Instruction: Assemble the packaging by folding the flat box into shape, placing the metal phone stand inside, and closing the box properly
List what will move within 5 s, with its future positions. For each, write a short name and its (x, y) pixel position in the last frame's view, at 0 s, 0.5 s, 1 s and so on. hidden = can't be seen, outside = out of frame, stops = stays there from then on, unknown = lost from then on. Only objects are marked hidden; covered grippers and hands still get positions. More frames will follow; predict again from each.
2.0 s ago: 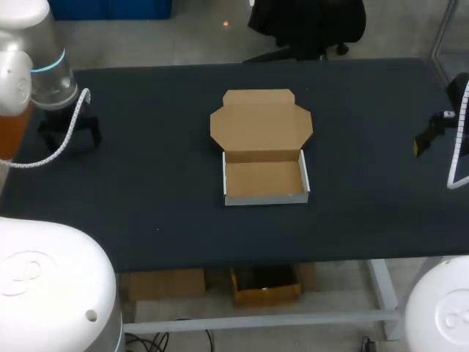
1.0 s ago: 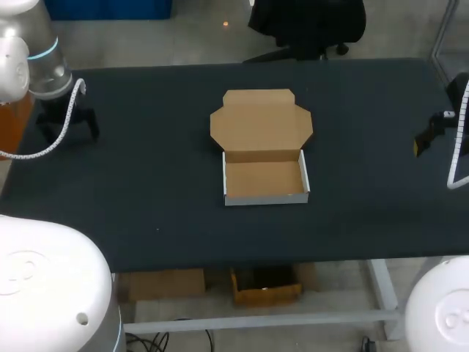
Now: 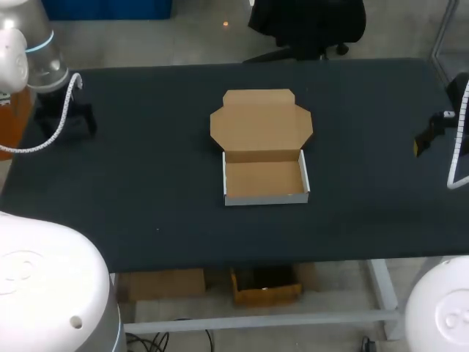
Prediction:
robot's left gripper: (72, 133) (71, 130) (70, 127) (69, 124) (68, 121) (68, 119) stops

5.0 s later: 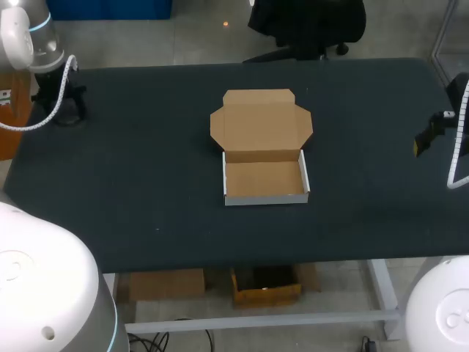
dark metal phone stand: (67, 112) (66, 112) (71, 113) (77, 113) (82, 114) (89, 116) (96, 117) (102, 118) (108, 118) (119, 119) (141, 125)
robot's left gripper: (68, 115) (66, 114) (66, 113) (71, 112) (83, 114) (91, 116) (97, 116) (103, 118) (108, 118) (120, 118) (142, 124)
robot's right gripper: (441, 150) (441, 150) (441, 150) (438, 142) (447, 145) (447, 148) (439, 147) (432, 153) (423, 158) stops

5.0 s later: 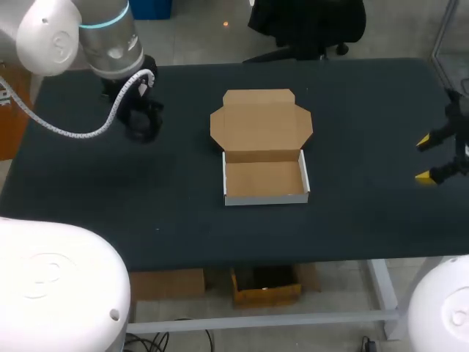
dark metal phone stand: (141, 125) (168, 130) (194, 138) (217, 148) (227, 153) (237, 158) (248, 161) (259, 166) (260, 168) (264, 170) (267, 173)
robot's left gripper: (142, 124) (169, 127) (193, 136) (220, 148) (229, 152) (233, 154) (246, 158) (257, 163) (259, 166) (262, 168) (265, 171)
robot's right gripper: (423, 159) (423, 159) (423, 159) (423, 159) (423, 159) (423, 159) (423, 159) (423, 159) (404, 157) (398, 157) (398, 156)

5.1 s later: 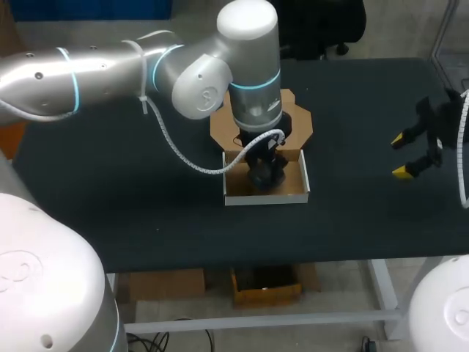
cardboard box: (262, 147) (262, 147) (262, 147) (262, 147) (263, 149) (265, 153) (265, 158) (262, 166) (260, 169) stops
dark metal phone stand: (267, 175) (263, 177) (263, 178) (263, 178) (263, 181) (264, 185) (264, 191) (262, 198) stops
robot's left gripper: (264, 171) (262, 169) (264, 171) (270, 177) (268, 182) (267, 196) (269, 206) (267, 215) (268, 213) (262, 188) (239, 166)

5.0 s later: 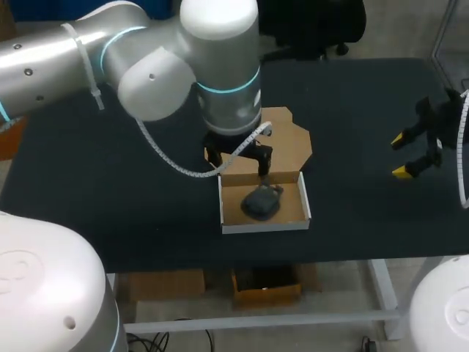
robot's left gripper: (239, 166) (211, 147) (186, 137) (180, 133) (185, 136) (197, 142) (208, 147) (216, 150) (221, 150) (224, 149) (225, 147)
robot's right gripper: (398, 156) (398, 156) (398, 156) (398, 155) (393, 141) (386, 128) (382, 114) (379, 107) (377, 104) stops

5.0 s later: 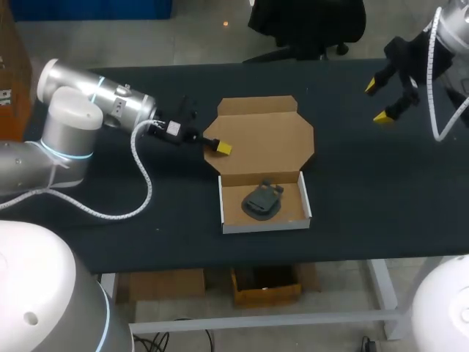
robot's right gripper: (375, 102) (374, 101) (367, 93) (355, 85) (347, 80) (345, 80) (339, 78) (338, 78) (337, 78) (331, 73) (314, 63)

